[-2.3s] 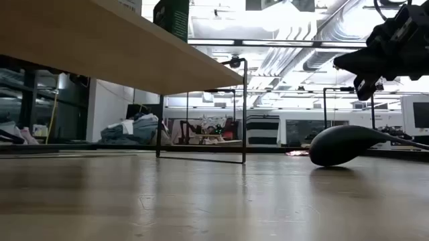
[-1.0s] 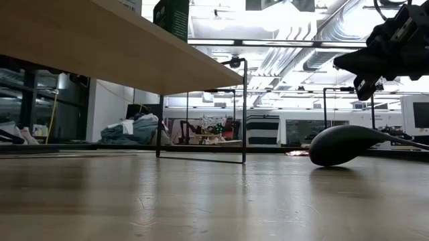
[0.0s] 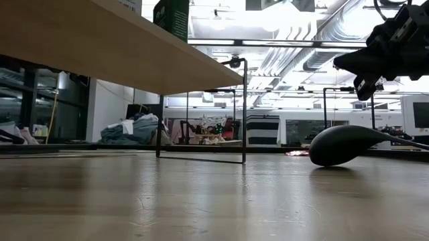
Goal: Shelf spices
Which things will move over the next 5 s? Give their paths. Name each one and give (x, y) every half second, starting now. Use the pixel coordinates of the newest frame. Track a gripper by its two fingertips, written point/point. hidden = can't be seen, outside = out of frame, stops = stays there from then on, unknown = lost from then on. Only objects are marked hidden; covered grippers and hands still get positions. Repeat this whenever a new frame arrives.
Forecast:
wooden shelf with black frame: (114, 57) (114, 57) (114, 57) (114, 57) (114, 57) (114, 57) (113, 62) (112, 68) (115, 70) (115, 70) (121, 78)
green pepper tin: (171, 23) (171, 23) (171, 23) (171, 23) (171, 23) (172, 24) (187, 38) (204, 54) (207, 59) (207, 59) (208, 64)
white spice bottle: (127, 2) (127, 2) (127, 2) (127, 2) (127, 2) (129, 3) (150, 14) (175, 31) (182, 38) (182, 38) (182, 45)
robot's left gripper: (106, 41)/(106, 41) (90, 5)/(90, 5) outside outside outside outside outside outside outside outside outside
robot's right gripper: (335, 63)/(335, 63) (335, 63)/(335, 63) (332, 54)/(332, 54) (305, 20)/(305, 20) (237, 36)/(237, 36) (237, 60)/(237, 60) (241, 76)/(241, 76) (237, 83)/(237, 83) (231, 69)/(231, 69) (235, 60)/(235, 60) (240, 58)/(240, 58)

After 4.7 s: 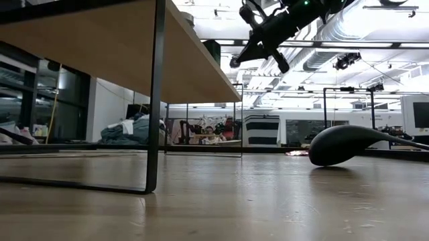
wooden shelf with black frame: (115, 70) (124, 82) (132, 88) (134, 89) (133, 89) (130, 88) (137, 87) (152, 89) (166, 90) (180, 91) (193, 91)
brown seasoning pouch: hidden hidden hidden hidden hidden hidden (200, 69) (224, 68) (239, 66) (251, 63) (263, 60)
green pepper tin: (207, 59) (209, 67) (210, 70) (210, 71) (209, 71) (207, 69) (211, 65) (218, 60) (225, 57) (231, 54) (238, 51)
yellow spice jar with black lid: hidden (105, 9) (108, 25) (109, 28) (107, 28) (101, 27) (95, 31) (105, 43) (115, 47) (125, 50) (135, 52)
white spice bottle: (182, 38) (182, 50) (183, 56) (184, 57) (183, 57) (180, 55) (179, 53) (184, 52) (191, 51) (198, 50) (204, 48)
red spice tin: hidden hidden (143, 55) (143, 55) (142, 55) (138, 54) (139, 56) (151, 61) (161, 62) (170, 62) (179, 62)
black ladle: (352, 145) (352, 145) (352, 145) (352, 145) (352, 145) (352, 145) (352, 145) (352, 145) (357, 144) (364, 144) (370, 144)
robot's left gripper: outside (24, 12)/(24, 12) (47, 28)/(47, 28) outside (19, 47)/(19, 47) (22, 50)/(22, 50) (38, 60)/(38, 60) (67, 61)/(67, 61) (88, 61)/(88, 61) (104, 62)/(104, 62) (98, 34)/(98, 34)
robot's right gripper: (236, 60)/(236, 60) (243, 58)/(243, 58) (259, 80)/(259, 80) (253, 97)/(253, 97) (244, 92)/(244, 92) (242, 92)/(242, 92) (250, 89)/(250, 89) (271, 84)/(271, 84) (290, 82)/(290, 82) (311, 75)/(311, 75) (312, 30)/(312, 30)

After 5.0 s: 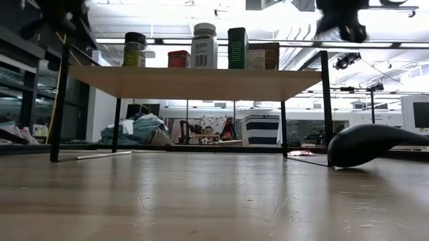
brown seasoning pouch: (263, 60) (263, 60) (263, 60) (263, 60) (278, 49) (292, 39) (250, 74) (235, 94) (228, 115) stops
robot's left gripper: (98, 34)/(98, 34) outside outside outside outside outside outside outside outside outside outside
robot's right gripper: (312, 30)/(312, 30) (283, 26)/(286, 40) (269, 44)/(274, 59) (259, 54)/(259, 56) outside outside (225, 10)/(225, 10) (218, 40)/(218, 40) outside/(210, 14) outside/(235, 3) (214, 13)/(215, 13)

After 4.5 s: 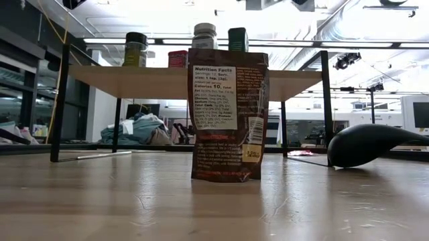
green pepper tin: (238, 51) (239, 51) (241, 51) (247, 52) (249, 52) (249, 52) (251, 52) (255, 53) (289, 27) (330, 37) (347, 116)
robot's left gripper: outside outside outside outside outside outside outside outside outside (110, 3)/outside (109, 6)/outside
robot's right gripper: outside/(235, 3) (214, 13)/(215, 13) (228, 41)/(228, 41) (280, 47)/(280, 47) (254, 9)/(260, 15) (240, 16)/(271, 38) (237, 59)/(269, 71) (237, 66)/(265, 74) (255, 51)/(262, 55) (325, 35)/(333, 46) (309, 142)/(321, 142)

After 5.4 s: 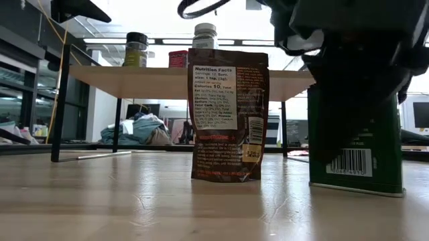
yellow spice jar with black lid: (136, 52) (136, 52) (136, 52) (136, 52) (136, 52) (136, 49) (131, 41) hidden hidden hidden hidden
robot's left gripper: (109, 7)/outside outside (125, 16)/(116, 2) (138, 30)/(131, 16) (142, 45)/(135, 34) (142, 47)/(136, 35) (117, 3)/outside outside outside outside outside
robot's right gripper: (321, 161)/(335, 157) (365, 53)/(368, 70) (364, 23)/(370, 48) (362, 22)/(367, 48) (357, 24)/(363, 48) (356, 24)/(362, 48) (360, 24)/(364, 48) (365, 26)/(365, 47) (369, 27)/(370, 49) (327, 25)/(329, 44) outside

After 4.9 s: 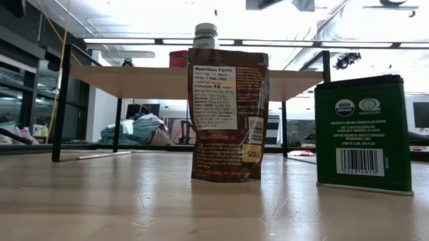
white spice bottle: (205, 48) (206, 48) (206, 48) (207, 48) (249, 22) (360, 22) (422, 84) (427, 120) (428, 125) stops
robot's left gripper: outside outside outside outside outside outside outside outside (61, 3)/outside (147, 7)/outside (166, 46)/(190, 31)
robot's right gripper: outside/(255, 6) outside/(219, 14) (196, 25)/(213, 38) (193, 49)/(205, 58) (225, 27)/(231, 35) outside (420, 105)/(425, 106) outside outside (342, 0)/(365, 33) outside/(345, 31)

